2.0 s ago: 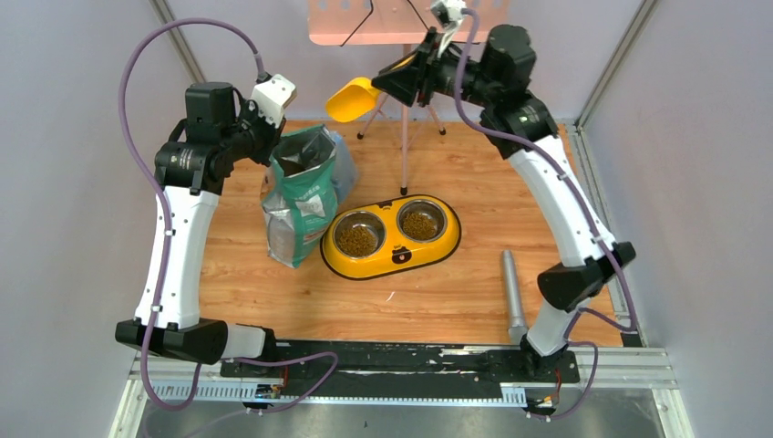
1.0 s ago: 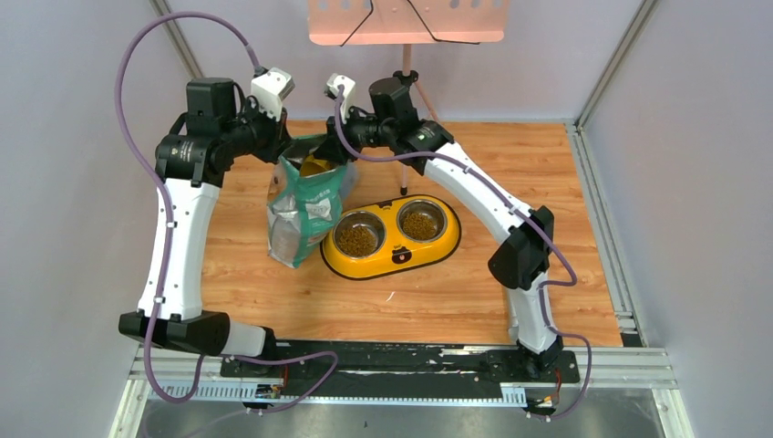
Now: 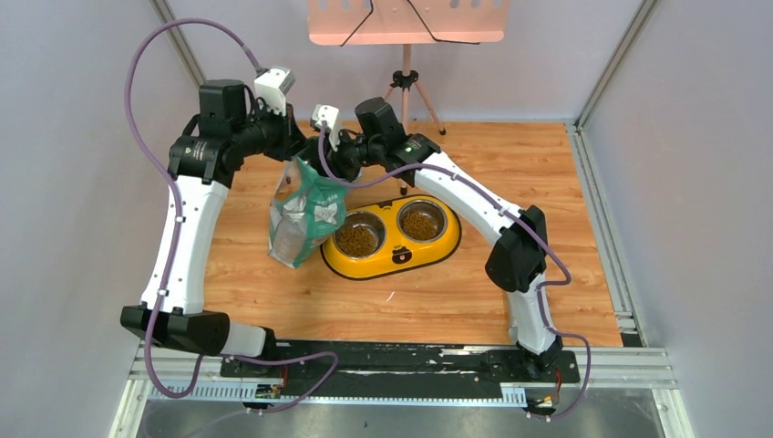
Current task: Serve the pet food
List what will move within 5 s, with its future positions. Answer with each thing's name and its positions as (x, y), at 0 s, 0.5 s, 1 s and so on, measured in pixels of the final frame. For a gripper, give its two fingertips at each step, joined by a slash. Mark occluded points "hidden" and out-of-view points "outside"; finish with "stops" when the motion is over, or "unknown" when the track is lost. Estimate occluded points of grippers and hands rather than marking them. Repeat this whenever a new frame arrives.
yellow plastic scoop: hidden hidden hidden hidden (335, 146) (334, 138) (342, 129) (342, 132) (352, 129) (366, 130) (391, 151)
robot's left gripper: (310, 143)/(310, 143) (309, 155)/(309, 155) (310, 147)/(310, 147) (308, 143)/(308, 143) (302, 141)/(302, 141) (300, 143)/(300, 143) (299, 141)/(299, 141) (297, 140)/(297, 140) (291, 137)/(291, 137) (286, 136)/(286, 136) (279, 133)/(279, 133)
robot's right gripper: (317, 178)/(320, 170) (307, 189)/(309, 182) (315, 179)/(318, 175) (330, 160)/(333, 160) (344, 127)/(348, 130) (352, 115)/(356, 122) (361, 106)/(365, 114) (362, 106)/(365, 114) (375, 104)/(377, 112) (390, 104)/(392, 112) (412, 130)/(413, 138)

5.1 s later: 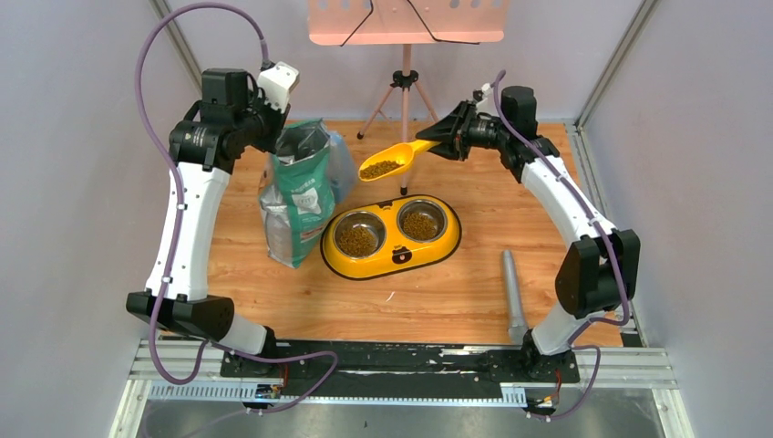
yellow plastic scoop: (396, 160) (403, 186) (393, 214) (387, 218) (383, 211) (389, 201) (434, 198) (459, 207) (478, 220) (464, 247) (450, 274)
robot's right gripper: (417, 136)/(418, 144) (420, 164)/(423, 170) (403, 192)/(406, 197) (399, 188)/(404, 189) (385, 193)/(391, 192) (383, 183)/(390, 178) (431, 185)/(439, 180) (483, 185)/(491, 182) (471, 198)/(477, 196) (459, 238)/(464, 242) (457, 250)/(461, 255)

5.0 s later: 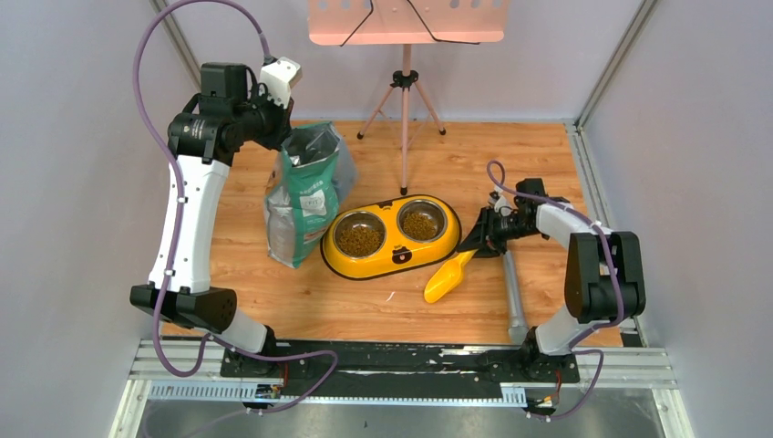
yellow plastic scoop: (449, 276) (455, 277) (459, 275) stops
robot's left gripper: (293, 132)/(293, 132) (293, 132)/(293, 132) (293, 132)/(293, 132) (294, 132)/(294, 132) (299, 134)/(299, 134) (303, 136)/(303, 136) (283, 125)/(311, 143) (271, 177)/(294, 197) (289, 169)/(304, 182) (293, 175)/(293, 175) (271, 187)/(271, 187)
robot's right gripper: (457, 251)/(461, 255) (457, 258)/(465, 265) (462, 254)/(473, 262) (446, 194)/(456, 198) (365, 131)/(378, 125) (329, 146)/(344, 139) (334, 131)/(335, 130) (332, 129)/(333, 128) (332, 128)/(334, 128) (335, 126)/(336, 125) (362, 115)/(369, 105)

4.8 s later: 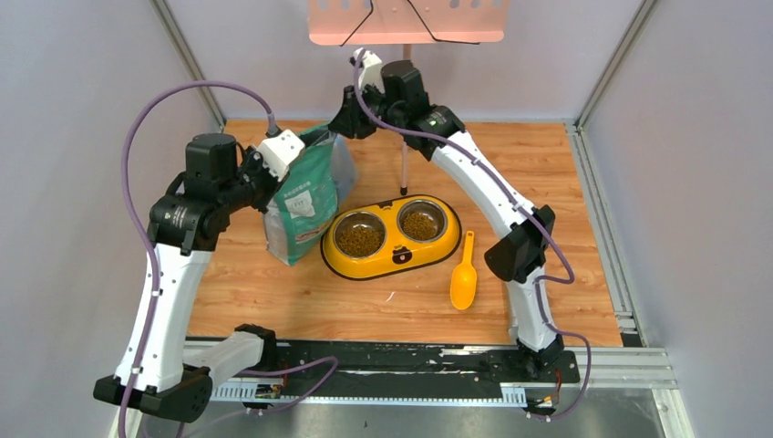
green pet food bag: (301, 196) (294, 202) (294, 203) (291, 204) (290, 207) (292, 209) (292, 209) (292, 209) (291, 208) (287, 203) (284, 200)
robot's left gripper: (279, 180)/(279, 180) (269, 190)/(269, 190) (269, 191)/(269, 191) (263, 191)/(263, 191) (251, 191)/(251, 191) (254, 192)/(254, 192) (259, 193)/(259, 193) (258, 194)/(258, 194) (236, 163)/(236, 163) (245, 161)/(269, 188) (269, 160)/(274, 166)
robot's right gripper: (332, 126)/(337, 124) (362, 140)/(363, 123) (330, 148)/(327, 128) (322, 144)/(321, 141) (326, 142)/(326, 141) (336, 152)/(335, 150) (319, 166)/(312, 150) (325, 149)/(324, 148) (319, 148)/(319, 147) (309, 148)/(309, 146) (309, 146)/(309, 145)

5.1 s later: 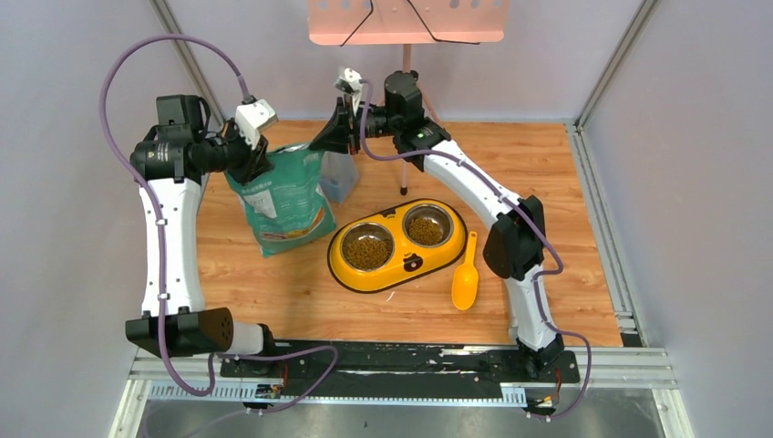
robot's left gripper: (271, 162)/(274, 166) (276, 171)/(276, 171) (278, 176)/(278, 176) (287, 169)/(292, 176) (294, 167)/(294, 167) (291, 169)/(291, 169) (264, 172)/(266, 175) (259, 177)/(259, 177) (260, 177)/(260, 177) (282, 157)/(291, 172) (299, 165)/(299, 165)
robot's right gripper: (309, 147)/(309, 145) (310, 167)/(304, 143) (293, 172)/(289, 155) (291, 162)/(291, 160) (296, 168)/(293, 152) (297, 167)/(295, 158) (300, 162)/(300, 161) (317, 165)/(313, 142) (316, 165)/(315, 159) (316, 161)/(316, 160) (318, 167)/(313, 152)

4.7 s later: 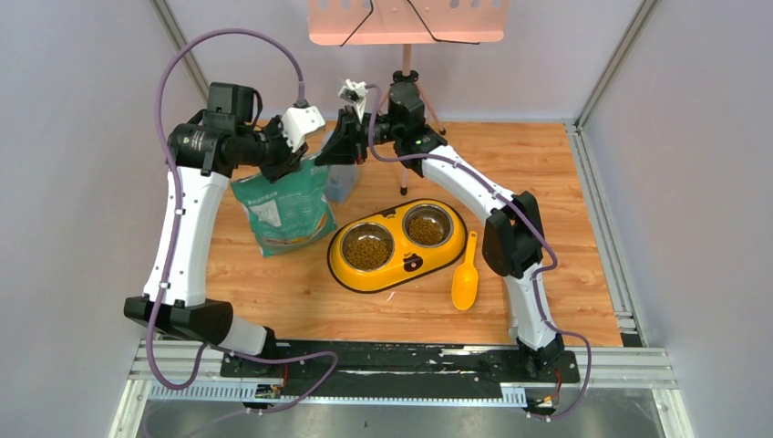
robot's left gripper: (298, 162)/(301, 168) (300, 164)/(300, 164) (300, 164)/(300, 164) (299, 162)/(299, 162) (299, 161)/(299, 161) (299, 160)/(299, 160) (305, 153)/(310, 162) (314, 158)/(314, 158) (313, 157)/(313, 158) (300, 160)/(301, 162) (291, 164)/(291, 164)

